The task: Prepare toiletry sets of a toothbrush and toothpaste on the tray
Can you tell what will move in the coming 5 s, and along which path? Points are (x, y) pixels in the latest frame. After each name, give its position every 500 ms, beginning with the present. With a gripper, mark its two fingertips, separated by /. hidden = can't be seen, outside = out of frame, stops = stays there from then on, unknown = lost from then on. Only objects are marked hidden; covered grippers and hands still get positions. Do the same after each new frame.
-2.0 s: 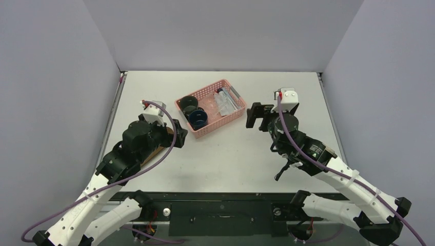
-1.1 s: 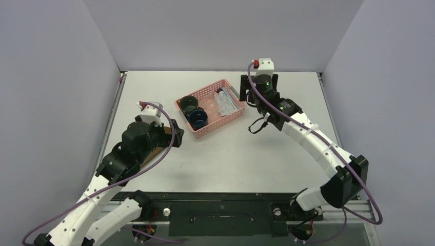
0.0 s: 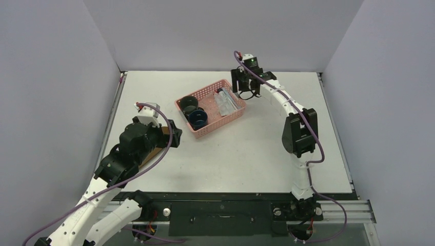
pink plastic basket: (211, 107) (211, 107) (211, 107) (211, 107) (214, 106) (219, 105) (223, 104) stops
clear textured toothbrush holder: (210, 106) (210, 106) (210, 106) (210, 106) (214, 105) (220, 103) (224, 102) stops
dark blue mug: (198, 118) (198, 118) (197, 118) (197, 117) (198, 112) (201, 108) (205, 107) stops
dark green mug: (189, 105) (189, 105) (189, 104) (189, 104) (194, 98) (200, 94) (204, 93) stops
toothpaste tube with red cap: (221, 103) (221, 103) (221, 103) (221, 103) (226, 104) (232, 104) (235, 103) (236, 103) (236, 103) hidden (236, 103)
toothpaste tube with black cap: (226, 100) (226, 100) (226, 100) (227, 100) (232, 103) (238, 104) (242, 103) (243, 103) (243, 103) hidden (243, 103)
robot's left gripper: (160, 128)/(181, 130) (160, 128)/(181, 130) (160, 128)/(181, 130) (161, 128)/(181, 130) (161, 128)/(181, 130) (161, 128)/(181, 130) (161, 128)/(182, 130) (161, 128)/(182, 130) (156, 131)/(177, 128) (148, 141)/(165, 130) (145, 149)/(159, 135)
robot's right gripper: (232, 90)/(243, 88) (230, 93)/(239, 92) (232, 98)/(237, 97) (234, 98)/(235, 98) (240, 103)/(241, 103) (246, 105)/(247, 106) (250, 105)/(251, 105) (249, 104)/(257, 105) (242, 96)/(250, 95) (227, 118)/(235, 115) (223, 133)/(231, 130)

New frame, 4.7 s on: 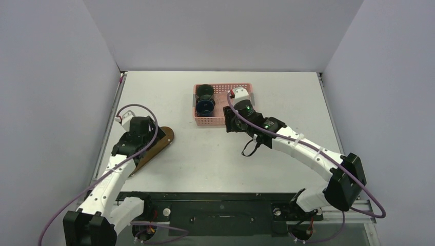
oval wooden tray: (149, 152) (149, 152) (149, 151) (149, 150) (149, 148) (148, 134) (159, 134) (166, 135) stops
robot's left gripper: (146, 145)/(161, 133) (146, 149)/(159, 136) (152, 143)/(165, 131) (166, 133)/(178, 123) (177, 132)/(188, 124) (182, 135)/(193, 129) (189, 140)/(201, 135) (200, 148)/(212, 144) (197, 147)/(210, 143) (175, 139)/(193, 135) (160, 144)/(180, 141)
robot's right gripper: (224, 125)/(232, 122) (223, 136)/(230, 133) (224, 141)/(231, 138) (222, 148)/(229, 144) (222, 151)/(228, 147) (221, 152)/(228, 149) (221, 153)/(228, 149) (229, 155)/(236, 151) (231, 157)/(239, 154) (215, 154)/(222, 153) (194, 147)/(200, 146)

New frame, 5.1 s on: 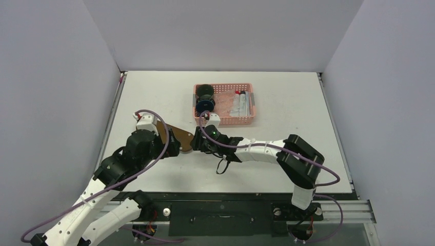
oval wooden tray: (166, 135) (166, 135) (166, 135) (167, 135) (173, 139) (187, 148) (196, 153) (201, 156) (201, 156) (202, 156) (206, 156)
robot's left gripper: (159, 145)/(179, 143) (162, 149)/(182, 150) (163, 149)/(182, 150) (163, 148)/(182, 149) (163, 148)/(182, 150) (164, 149)/(184, 149) (169, 148)/(187, 146) (163, 144)/(181, 137) (163, 145)/(180, 137) (170, 149)/(185, 142) (175, 149)/(190, 143)
robot's right gripper: (191, 147)/(196, 147) (177, 141)/(179, 141) (177, 146)/(177, 146) (178, 150)/(178, 150) (186, 155)/(186, 155) (202, 163)/(202, 163) (221, 165)/(221, 165) (238, 160)/(238, 160) (242, 158)/(242, 158) (241, 161)/(241, 161) (242, 163)/(242, 163)

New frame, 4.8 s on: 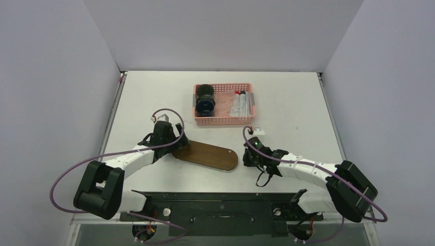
oval wooden tray: (205, 156) (210, 157) (217, 158) stops
robot's left gripper: (173, 148)/(189, 141) (179, 154)/(194, 149) (185, 159)/(201, 156) (188, 160)/(204, 157) (181, 159)/(199, 156) (172, 139)/(191, 137) (160, 138)/(181, 138) (160, 146)/(180, 148) stops
robot's right gripper: (242, 163)/(242, 163) (243, 164)/(243, 164) (250, 165)/(250, 165) (254, 163)/(257, 163) (256, 145)/(262, 146) (246, 117)/(255, 117) (231, 100)/(244, 99) (225, 97)/(233, 96) (224, 100)/(230, 99) (224, 103)/(229, 102) (224, 105)/(227, 104)

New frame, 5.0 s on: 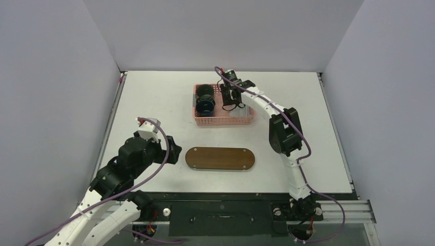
clear textured toothbrush holder: (225, 102) (225, 101) (228, 88) (228, 89) (225, 108) (223, 132) (222, 147) (222, 152) stops
robot's right gripper: (224, 105)/(227, 104) (225, 104)/(226, 103) (229, 92)/(231, 91) (230, 93)/(231, 93) (227, 110)/(229, 110) (221, 131)/(222, 131) (222, 148)/(223, 148) (220, 156)/(221, 155) (221, 161)/(223, 160) stops

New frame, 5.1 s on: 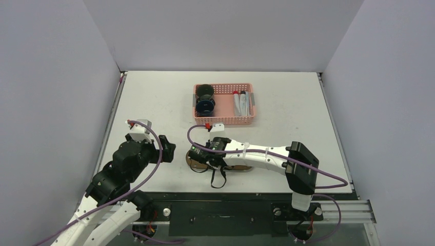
dark blue mug: (205, 107) (205, 107) (205, 107) (205, 107) (205, 107) (205, 107) (205, 107) (205, 107) (205, 107) (205, 105) (206, 98)
robot's right gripper: (220, 162)/(223, 161) (220, 161)/(224, 161) (219, 158)/(224, 158) (219, 137)/(224, 136) (218, 113)/(222, 112) (212, 105)/(217, 104) (209, 107)/(213, 106) (209, 108)/(214, 108) (211, 108)/(212, 108) (211, 108)/(211, 108) (213, 97)/(213, 97)

